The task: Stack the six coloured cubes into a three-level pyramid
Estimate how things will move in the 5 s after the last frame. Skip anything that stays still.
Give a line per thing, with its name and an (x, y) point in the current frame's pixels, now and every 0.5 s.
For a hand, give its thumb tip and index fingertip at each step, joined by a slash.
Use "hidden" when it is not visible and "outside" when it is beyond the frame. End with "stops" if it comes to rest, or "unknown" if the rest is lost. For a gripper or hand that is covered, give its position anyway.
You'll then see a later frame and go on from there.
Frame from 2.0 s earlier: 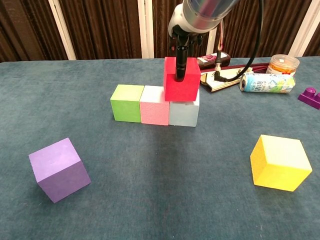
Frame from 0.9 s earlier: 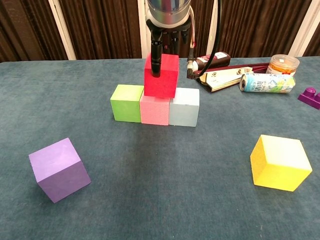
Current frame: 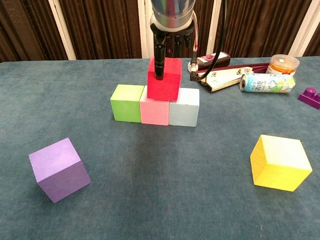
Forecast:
red cube: (165, 79) (166, 79) (168, 79) (170, 79) (171, 80) (169, 81) (166, 82) stops
right robot hand: (159, 79)/(166, 59) (162, 79)/(168, 60) (163, 79)/(170, 60) (165, 79)/(171, 60) (166, 81)/(172, 61) (164, 81)/(171, 61) (162, 83)/(169, 61) (159, 75)/(166, 49) (207, 51)/(208, 23) (280, 30)/(270, 0) outside

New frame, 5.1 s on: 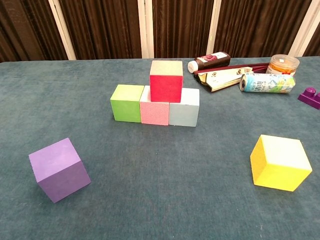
left robot hand: outside (7, 104)/(61, 58) (24, 134)/(86, 95) (21, 147)/(90, 108) (10, 149)/(84, 111) (10, 162)/(86, 125) (15, 171)/(86, 135) (24, 173)/(89, 142) (32, 173)/(88, 148) (31, 175)/(86, 151) (30, 174)/(83, 151)

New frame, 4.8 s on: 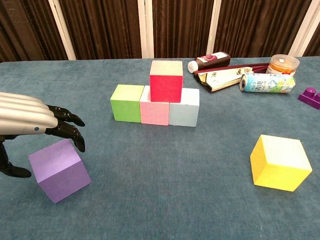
purple cube: (59, 170) (59, 170) (58, 169) (34, 143) (22, 109) (41, 97) (42, 101) (38, 102) (37, 108) stops
left robot hand: (30, 175)/(83, 151) (30, 173)/(82, 151) (33, 170)/(75, 153) (7, 146)/(50, 126) (0, 113)/(28, 90) (29, 101)/(43, 80) (35, 103)/(44, 83) (31, 104)/(43, 82) (24, 104)/(40, 75) (19, 91)/(39, 56) outside

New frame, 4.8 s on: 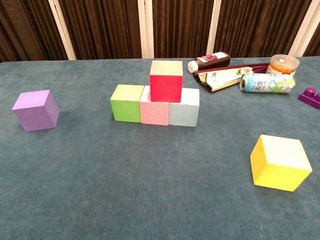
purple cube: (37, 110) (37, 110) (37, 110) (37, 110) (37, 110) (37, 110) (37, 110) (37, 110) (38, 104) (49, 75) (84, 61)
left robot hand: outside outside (2, 102)/(9, 70) (12, 108)/(22, 81) (22, 111)/(29, 88) (27, 111)/(33, 90) (28, 112)/(33, 93) (30, 111)/(33, 93) (30, 105)/(34, 87) (38, 73)/(47, 55) (73, 59)/(83, 40)

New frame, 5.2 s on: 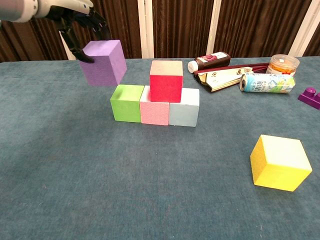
purple cube: (103, 62) (109, 68) (112, 68) (119, 71) (124, 73) (128, 76) (131, 78) (133, 78) stops
left robot hand: (93, 61)/(102, 42) (102, 67)/(107, 48) (105, 67)/(110, 49) (113, 70)/(116, 51) (119, 73)/(121, 54) (124, 75)/(125, 56) (127, 77)/(128, 58) (129, 77)/(131, 58) (130, 78)/(133, 59) stops

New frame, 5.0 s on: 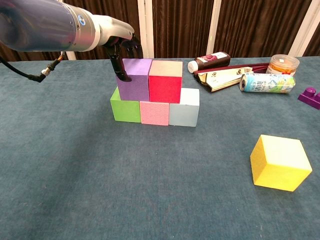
left robot hand: (130, 80)/(133, 60) (130, 81)/(134, 59) (127, 78)/(134, 49) (105, 18)/(120, 0) outside outside outside outside outside outside outside
right robot hand: outside outside outside outside outside outside (312, 170)/(281, 110) (288, 170)/(261, 115) (273, 168)/(259, 123) (282, 172)/(271, 132) (290, 176)/(277, 136)

